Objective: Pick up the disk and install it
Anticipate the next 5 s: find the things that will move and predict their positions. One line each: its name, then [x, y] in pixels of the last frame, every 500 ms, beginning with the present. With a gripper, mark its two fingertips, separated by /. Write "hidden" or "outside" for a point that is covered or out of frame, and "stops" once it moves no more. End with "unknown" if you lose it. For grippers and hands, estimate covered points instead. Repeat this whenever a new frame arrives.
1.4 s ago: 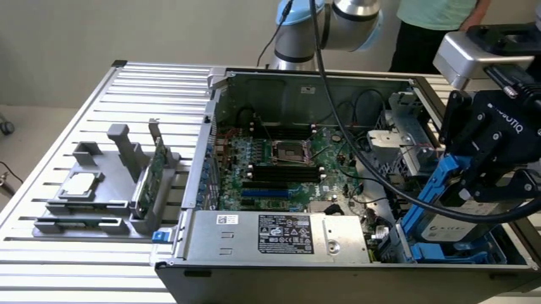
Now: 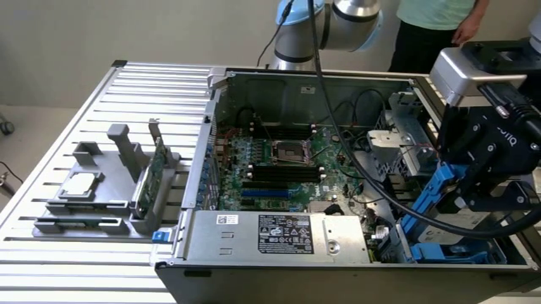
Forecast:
hard disk in blue caddy: [466, 209] [465, 213] [464, 216] [463, 219] [461, 222] [459, 226] [458, 228] [456, 231] [455, 233] [453, 235] [452, 237]
gripper: [436, 196]/[444, 213] [436, 200]/[444, 217] [436, 203]/[444, 220] [434, 205]/[442, 222] [432, 207]/[439, 224] [429, 210]/[435, 226] [426, 212]/[433, 229] [424, 215]/[430, 231] [422, 217]/[428, 233] [420, 218]/[426, 235] [418, 220]/[424, 236]

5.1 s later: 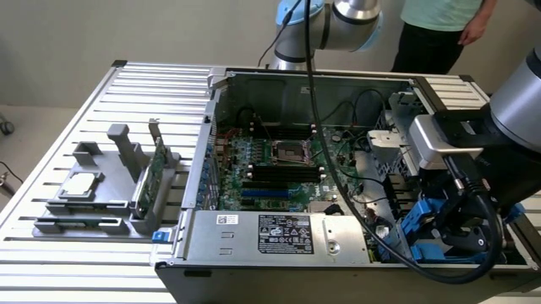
hard disk in blue caddy: [451, 237] [447, 242] [442, 247] [439, 251] stops
gripper: [418, 221]/[424, 237] [417, 222]/[423, 238] [415, 221]/[423, 241] [415, 220]/[423, 241] [420, 216]/[429, 237] [429, 214]/[438, 235] [435, 217]/[441, 230] [441, 222]/[441, 223] [444, 224]/[444, 224] [444, 226]/[444, 226] [443, 228]/[443, 229]

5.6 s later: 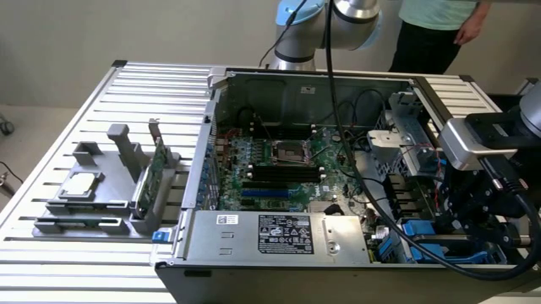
gripper: [443, 229]/[443, 229] [443, 229]/[443, 230] [443, 229]/[443, 229] [448, 224]/[449, 224] [453, 220]/[453, 220] [456, 217]/[456, 218] [454, 210]/[460, 222] [456, 206]/[466, 226] [459, 206]/[469, 225] stops

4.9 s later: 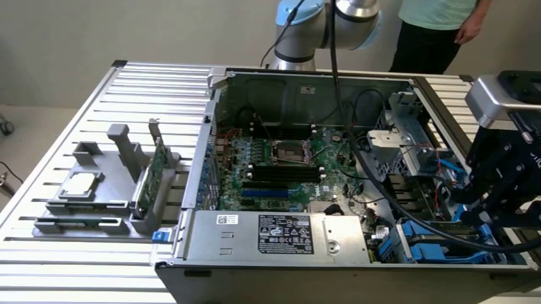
gripper: [461, 206]/[468, 225] [462, 206]/[467, 225] [463, 206]/[467, 224] [465, 206]/[466, 224] [466, 206]/[465, 223] [467, 206]/[465, 223] [469, 207]/[464, 222] [470, 207]/[463, 222] [472, 208]/[463, 221] stops

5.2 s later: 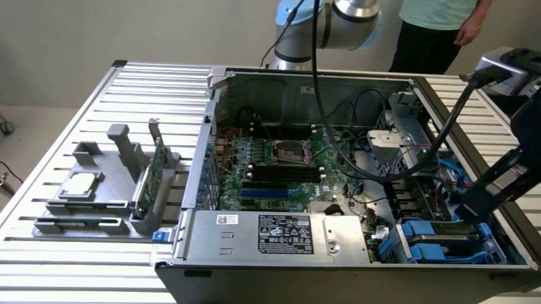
gripper: [475, 210]/[462, 220] [476, 211]/[461, 219] [477, 212]/[461, 218] [478, 213]/[461, 218] [480, 214]/[461, 217] [481, 215]/[461, 217] [482, 216]/[461, 216] stops

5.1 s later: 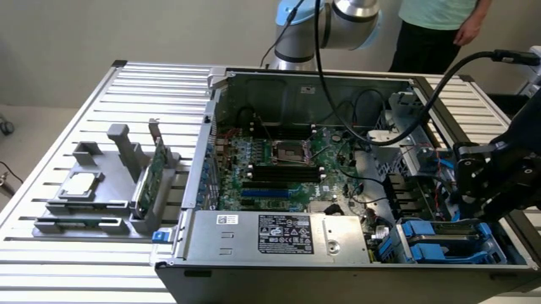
gripper: [485, 218]/[462, 213] [489, 216]/[465, 211] [491, 216]/[468, 210] [491, 218]/[467, 211] [490, 220]/[466, 211] [489, 218]/[465, 210] [485, 212]/[462, 203] [484, 209]/[460, 200] [492, 211]/[454, 196] [496, 213]/[452, 194] [496, 215]/[451, 196]

